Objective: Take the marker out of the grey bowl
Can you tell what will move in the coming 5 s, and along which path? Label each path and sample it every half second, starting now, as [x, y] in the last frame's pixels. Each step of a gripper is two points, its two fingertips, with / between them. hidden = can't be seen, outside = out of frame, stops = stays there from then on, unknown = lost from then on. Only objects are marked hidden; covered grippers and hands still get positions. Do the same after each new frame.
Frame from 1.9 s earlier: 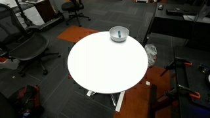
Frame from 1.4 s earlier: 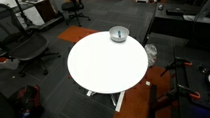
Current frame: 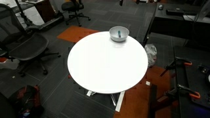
gripper: [136, 3]/[121, 5] [134, 10]/[120, 11] [131, 16]/[118, 16] [129, 21]/[118, 22] [128, 25]/[117, 26] [128, 27]/[117, 28] [127, 29]/[117, 30] [126, 31]/[116, 32] [126, 33]/[116, 34] [125, 34]/[116, 35] [122, 36]/[118, 36]

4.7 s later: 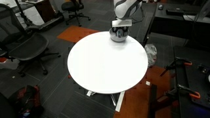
teal marker: [119, 34] [119, 33] [119, 33] [118, 32] [117, 29] [115, 26] [114, 37] [110, 49] [107, 56] [107, 61] [104, 61]
gripper: [124, 35]/[117, 35] [121, 36]/[119, 36] [121, 36]/[119, 36] [119, 33]/[117, 33] [117, 27]/[114, 27] [116, 27]/[113, 27] [115, 38]/[112, 38] [110, 49]/[108, 49] [108, 56]/[105, 56] [108, 58]/[106, 58] [109, 57]/[103, 57]

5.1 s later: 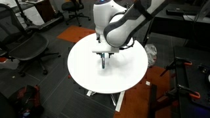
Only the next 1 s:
gripper: [109, 57]/[102, 57] [109, 53]/[97, 53] [109, 53]/[96, 52]

